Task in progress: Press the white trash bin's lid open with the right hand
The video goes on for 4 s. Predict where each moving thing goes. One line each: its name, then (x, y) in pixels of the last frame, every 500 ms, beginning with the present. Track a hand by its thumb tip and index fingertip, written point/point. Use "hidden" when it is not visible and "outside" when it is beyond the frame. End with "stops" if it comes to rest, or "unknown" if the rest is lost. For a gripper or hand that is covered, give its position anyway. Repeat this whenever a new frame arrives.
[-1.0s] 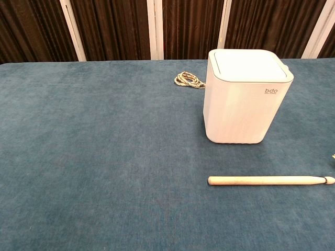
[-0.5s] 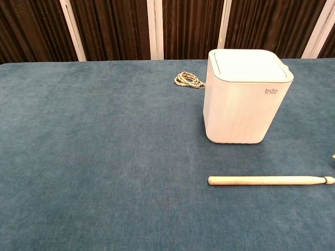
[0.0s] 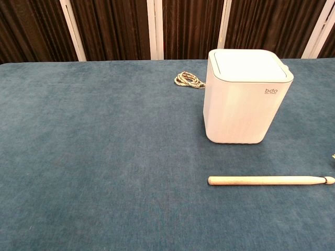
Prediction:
white trash bin lid: (249, 65) (249, 65) (249, 65) (249, 65) (249, 65) (249, 65) (250, 66) (247, 36) (246, 37)
right robot hand: outside outside outside (331, 64)/(289, 55) (312, 59)/(272, 55) (304, 72)/(267, 72) (302, 72)/(269, 76) outside outside

